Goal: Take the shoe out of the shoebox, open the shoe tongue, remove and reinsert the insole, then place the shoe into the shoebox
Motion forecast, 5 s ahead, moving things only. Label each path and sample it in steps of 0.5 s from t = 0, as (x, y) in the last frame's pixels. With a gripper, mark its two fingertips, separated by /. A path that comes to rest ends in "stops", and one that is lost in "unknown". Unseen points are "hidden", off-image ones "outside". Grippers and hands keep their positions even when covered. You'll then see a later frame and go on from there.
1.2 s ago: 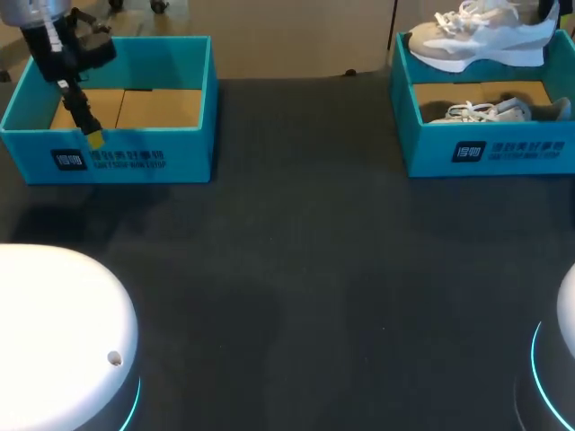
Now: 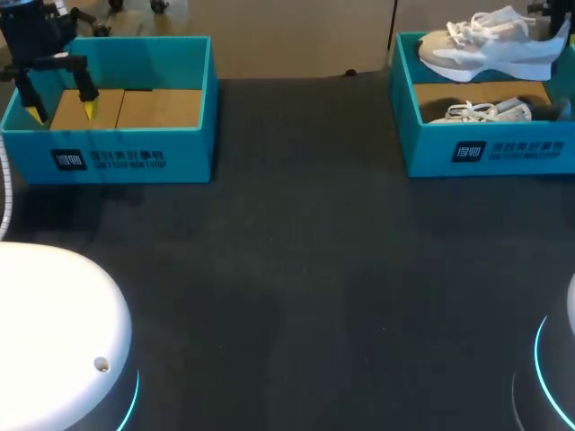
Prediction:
white sneaker: (494, 48) (495, 52) (499, 59) (499, 62) (499, 62) (499, 63) (496, 60) (492, 57) (490, 61) (488, 68) (486, 75)
robot's right gripper: (562, 44)/(568, 43) (562, 52)/(567, 51) (569, 58)/(573, 57) (565, 60)/(570, 59) (564, 62)/(570, 61) (567, 57)/(573, 56) (561, 51)/(566, 49) (561, 49)/(566, 48) (559, 55)/(565, 54) (558, 62)/(563, 61) (554, 69)/(560, 68)

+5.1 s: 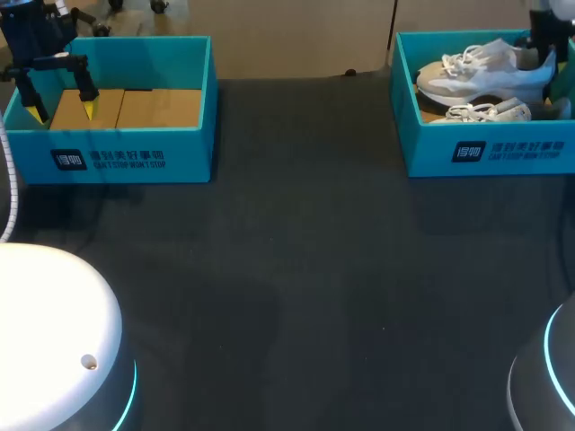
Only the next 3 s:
robot's right gripper: (553, 71)/(558, 70) (550, 77)/(555, 76) (547, 84)/(552, 84) (547, 86)/(552, 85) (547, 86)/(551, 85) (536, 81)/(565, 77) (525, 68)/(566, 65)

